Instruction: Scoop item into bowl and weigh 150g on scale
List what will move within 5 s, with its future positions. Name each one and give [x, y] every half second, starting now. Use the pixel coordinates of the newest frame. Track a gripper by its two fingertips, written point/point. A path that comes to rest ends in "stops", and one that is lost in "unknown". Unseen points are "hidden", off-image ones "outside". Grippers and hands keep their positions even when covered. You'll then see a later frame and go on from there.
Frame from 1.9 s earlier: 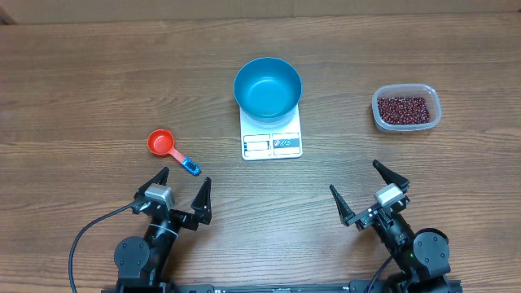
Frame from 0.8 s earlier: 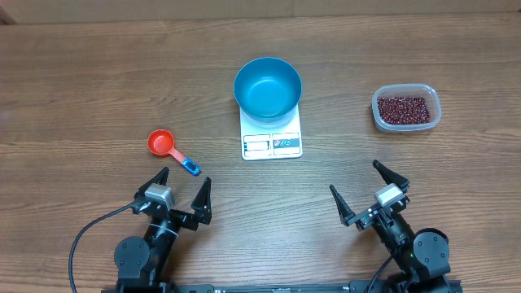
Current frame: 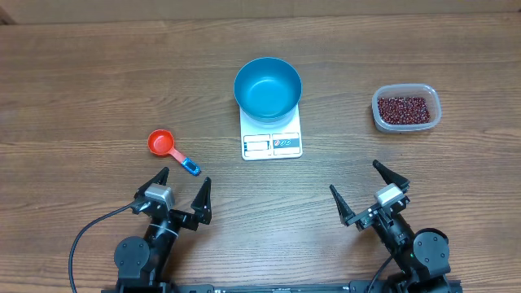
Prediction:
robot's left gripper: [169, 170]/[208, 179] [169, 170]/[208, 179] [169, 170]/[208, 179] [169, 170]/[208, 179] [169, 170]/[208, 179] [169, 170]/[208, 179] [169, 170]/[208, 179] [157, 166]/[198, 172] [131, 178]/[175, 172] [149, 156]/[189, 147] [152, 181]/[185, 156]

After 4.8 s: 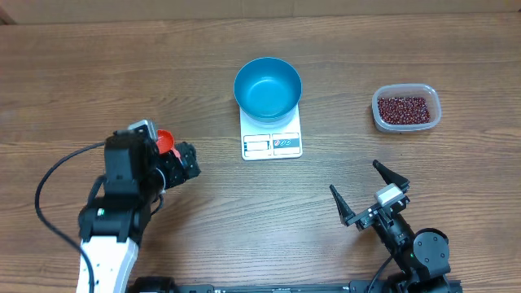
red measuring scoop with blue handle: [171, 151] [171, 151] [171, 151] [171, 151] [171, 151] [171, 151] [171, 149] [172, 147] [172, 130] [200, 101] [243, 97]
robot's left gripper: [155, 166]/[192, 150] [152, 183]/[180, 155] [156, 177]/[179, 148] [160, 160]/[183, 133] [165, 160]/[182, 138] [170, 157]/[180, 143] [173, 153]/[176, 148] [173, 152]/[176, 148] [175, 139]/[177, 136] [201, 100]/[204, 98] [252, 107]/[256, 105]

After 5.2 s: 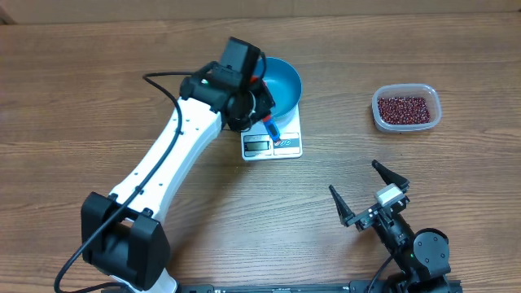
red measuring scoop with blue handle: [260, 103] [275, 113] [284, 116] [289, 116] [290, 116] [290, 116] [291, 116] [291, 116] hidden [296, 114] [316, 111]
robot's left gripper: [263, 112]/[267, 110] [279, 118]/[283, 115] [288, 122]/[291, 119] [293, 121]/[296, 118] [294, 122]/[297, 118] [296, 123]/[299, 120] [296, 123]/[299, 120] [297, 123]/[300, 120] [298, 124]/[301, 121] [298, 126]/[305, 117] [280, 98]/[318, 77]
robot's right gripper: [333, 187]/[371, 163] [337, 182]/[358, 171] [341, 180]/[350, 176] [333, 177]/[348, 172] [314, 144]/[332, 141] [301, 138]/[314, 134] [298, 129]/[307, 127] [299, 129]/[304, 128] [301, 125]/[303, 125] [303, 125]/[303, 125] [320, 125]/[320, 125]

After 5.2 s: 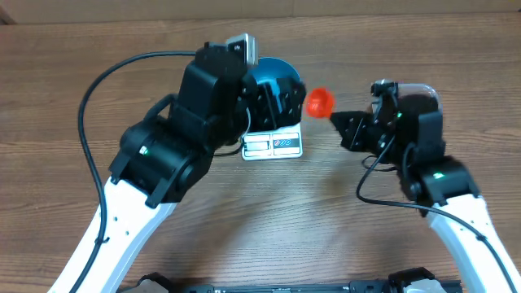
red measuring scoop with blue handle: [329, 109] [397, 100] [424, 100] stops
robot's left gripper: [256, 98]/[302, 89] [247, 125]/[290, 127] [272, 150]/[272, 150] [279, 145]/[279, 145] [277, 144]/[277, 144] [279, 141]/[279, 141] [277, 138]/[277, 138] [279, 139]/[279, 139] [277, 141]/[278, 141] [279, 136]/[279, 136] [253, 142]/[259, 143]
robot's right gripper: [335, 117]/[335, 117] [398, 111]/[398, 111] [425, 110]/[425, 110] [422, 104]/[422, 104] [422, 103]/[422, 103] [422, 103]/[422, 103] [422, 103]/[422, 103] [422, 103]/[422, 103] stops

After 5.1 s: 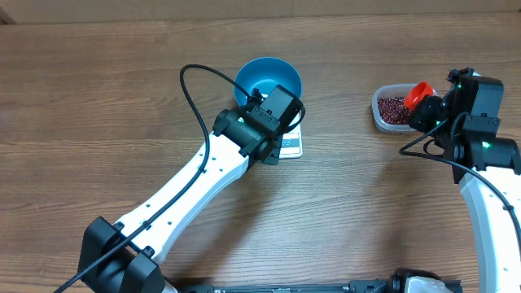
red measuring scoop with blue handle: [422, 101] [422, 104] [422, 98] [415, 94] hidden hidden hidden hidden [405, 107] [409, 109] [410, 109]
robot's left gripper: [242, 143]/[266, 148] [239, 149]/[280, 159] [238, 148]/[279, 158] [233, 145]/[276, 153] stops
robot's right gripper: [421, 107]/[421, 107] [420, 110]/[420, 110] [422, 106]/[422, 106] [414, 102]/[414, 102] [417, 108]/[417, 108] [414, 116]/[414, 116] [404, 119]/[404, 119] [401, 120]/[401, 120] [394, 120]/[394, 120] [404, 118]/[404, 118] [401, 119]/[401, 119]

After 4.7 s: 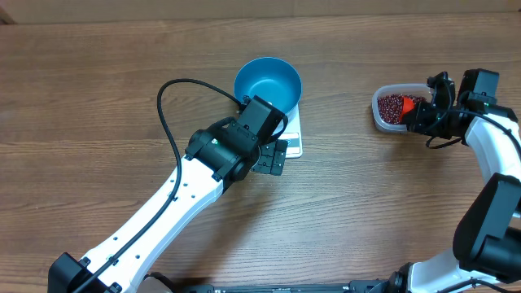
red measuring scoop with blue handle: [411, 110] [409, 109] [411, 111] [413, 112] [415, 114] [410, 111] [420, 108] [416, 102] [363, 80] [307, 73] [293, 76]
robot's right gripper: [404, 119]/[404, 119] [398, 120]/[398, 120] [401, 120]/[401, 120] [401, 119]/[401, 119] [413, 122]/[413, 122] [413, 118]/[413, 118] [425, 117]/[425, 117] [419, 112]/[419, 112] [368, 90]/[368, 90] [312, 83]/[312, 83] [301, 85]/[301, 85]

